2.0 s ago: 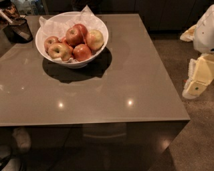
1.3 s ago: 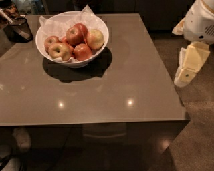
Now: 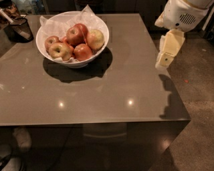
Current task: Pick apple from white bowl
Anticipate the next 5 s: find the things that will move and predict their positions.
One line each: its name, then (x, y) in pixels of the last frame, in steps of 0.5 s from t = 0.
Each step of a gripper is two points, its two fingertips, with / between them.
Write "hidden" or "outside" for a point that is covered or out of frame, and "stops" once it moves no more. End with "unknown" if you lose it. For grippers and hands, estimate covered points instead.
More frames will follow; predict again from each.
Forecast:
robot gripper: (159, 68)/(156, 24) (152, 62)/(149, 20) (134, 46)/(134, 6) (130, 44)/(129, 6) (119, 42)/(119, 6) (112, 40)/(112, 8) (107, 39)/(107, 10) (103, 39)/(102, 11) (100, 39)/(98, 13) (97, 41)/(96, 16) (96, 43)/(96, 19)

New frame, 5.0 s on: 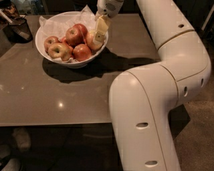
yellow-red apple: (95, 40) (95, 40) (95, 40) (95, 40) (95, 40) (95, 40) (95, 40) (94, 39) (93, 39) (96, 32) (97, 26)
robot gripper: (96, 43)/(96, 19) (96, 44)/(96, 22) (95, 44)/(95, 24) (94, 45)/(94, 26) (94, 47)/(94, 27) (94, 48)/(94, 29) (94, 48)/(94, 30) (94, 48)/(94, 30) (93, 47)/(94, 30) (95, 41)/(96, 24) (96, 35)/(97, 18)

